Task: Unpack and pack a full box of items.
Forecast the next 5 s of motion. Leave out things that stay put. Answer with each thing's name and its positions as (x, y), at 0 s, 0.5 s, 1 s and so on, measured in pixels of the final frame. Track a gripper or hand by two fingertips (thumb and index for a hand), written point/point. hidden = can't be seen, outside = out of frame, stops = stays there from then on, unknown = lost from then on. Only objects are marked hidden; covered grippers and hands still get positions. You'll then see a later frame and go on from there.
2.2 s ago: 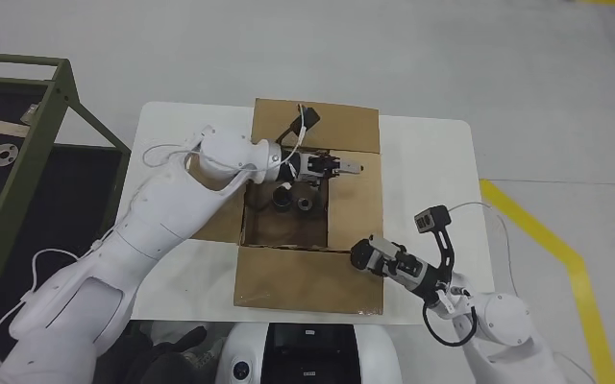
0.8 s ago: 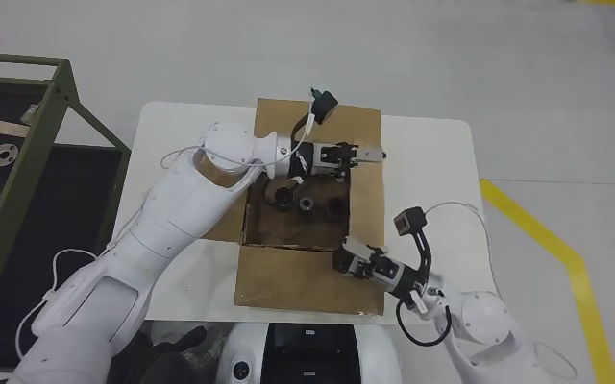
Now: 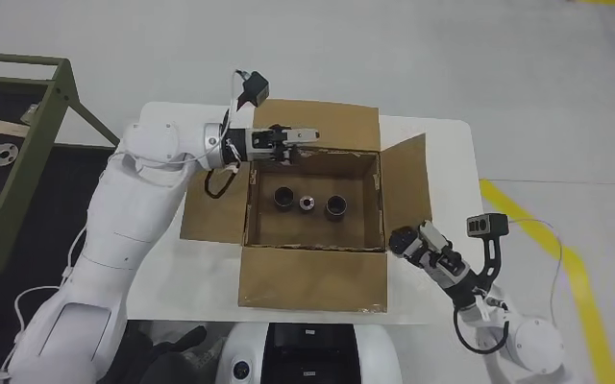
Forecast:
robot's left gripper: (304, 150)/(316, 135) (258, 148)/(253, 134) (211, 131)/(197, 104) (195, 128)/(175, 98) (195, 128)/(175, 98) (195, 128)/(175, 98) (195, 128)/(175, 98) (171, 119)/(151, 86) (167, 118)/(141, 84) stops
robot's right gripper: (426, 225)/(393, 232) (452, 203)/(414, 217) (448, 189)/(415, 206) (440, 181)/(417, 203) (424, 178)/(407, 204) (396, 177)/(383, 204) (423, 171)/(407, 194) (365, 178)/(376, 188) (339, 180)/(363, 185) (336, 178)/(365, 181) (295, 197)/(343, 178)

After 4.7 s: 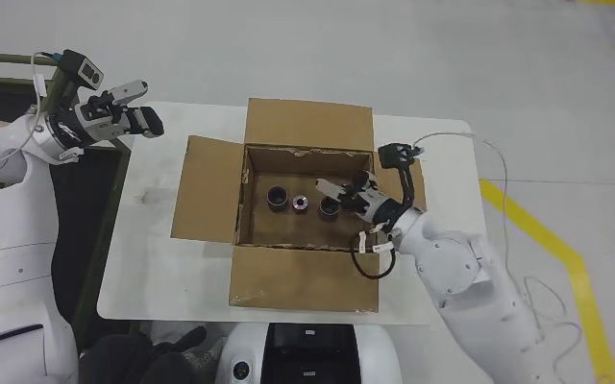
large metal tube: (330, 207) (330, 207) (330, 207) (330, 207) (330, 207) (330, 207) (329, 204) (327, 198) (330, 191) (331, 191) (336, 186)
robot's right gripper: (316, 184)/(355, 179) (294, 203)/(343, 181) (301, 204)/(351, 185) (310, 204)/(348, 192) (308, 208)/(352, 196) (309, 209)/(351, 198) (314, 206)/(337, 200) (305, 200)/(329, 191) (310, 193)/(336, 184) (310, 192)/(336, 183) (317, 188)/(343, 180)

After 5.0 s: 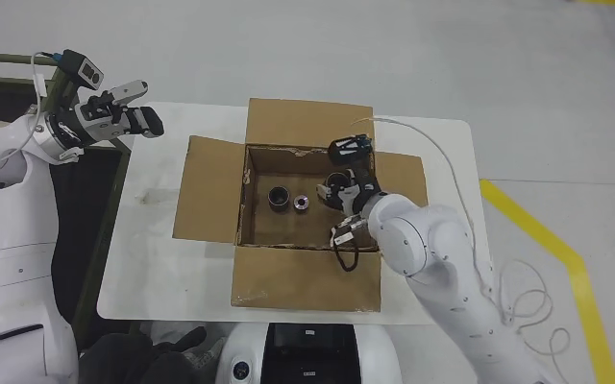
large metal tube: (336, 186) (353, 179) (402, 169) (458, 174) (464, 182) (461, 188) (460, 193) (459, 194) (459, 194) (459, 194) hidden
robot's right gripper: (317, 188)/(343, 180) (330, 179)/(357, 171) (391, 159)/(416, 157) (455, 163)/(479, 168) (456, 172)/(480, 178) (450, 178)/(473, 185) (451, 183)/(473, 190) (445, 184)/(474, 194) (447, 171)/(499, 187) (428, 162)/(490, 165) (374, 180)/(436, 160)

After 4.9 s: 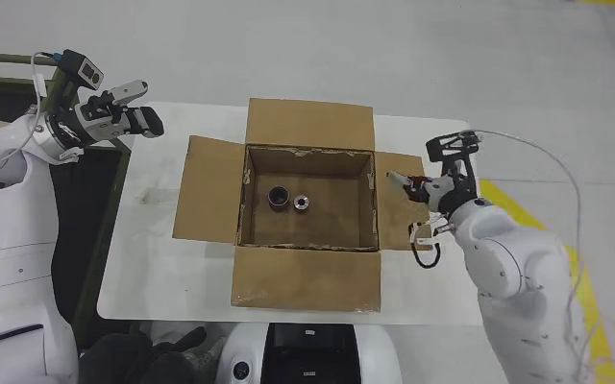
robot's right gripper: (385, 175)/(448, 160) (329, 203)/(382, 167) (294, 224)/(335, 179) (289, 224)/(325, 181) (289, 225)/(322, 184) (286, 226)/(318, 186) (284, 225)/(316, 187) (285, 226)/(316, 189) (290, 213)/(302, 199) (296, 207)/(302, 199) (300, 207)/(307, 198)

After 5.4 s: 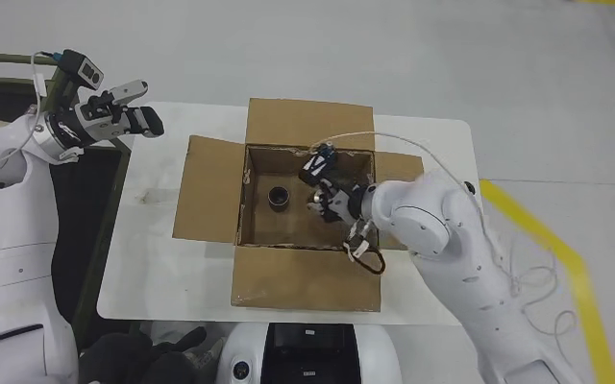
small shiny metal coupling: (318, 200) (360, 192) (404, 193) (430, 198) (445, 208) (455, 216) stops
robot's right gripper: (311, 204)/(319, 195) (347, 196)/(356, 187) (396, 192)/(406, 186) (438, 199)/(448, 196) (452, 210)/(462, 209) (450, 212)/(460, 212) (449, 215)/(458, 217) (450, 215)/(459, 216) (442, 213)/(469, 219) (447, 201)/(497, 211) (433, 189)/(487, 185)

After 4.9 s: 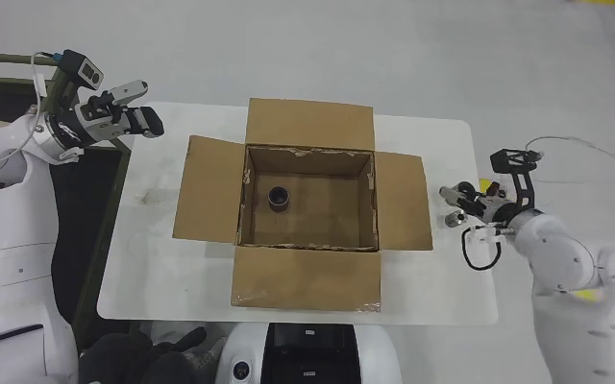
robot's right gripper: (438, 190)/(492, 191) (384, 195)/(438, 168) (328, 204)/(376, 164) (325, 202)/(373, 163) (323, 204)/(370, 162) (297, 210)/(327, 162) (280, 213)/(304, 166) (274, 220)/(293, 172) (271, 221)/(289, 176) (273, 198)/(280, 180) (270, 196)/(278, 177)

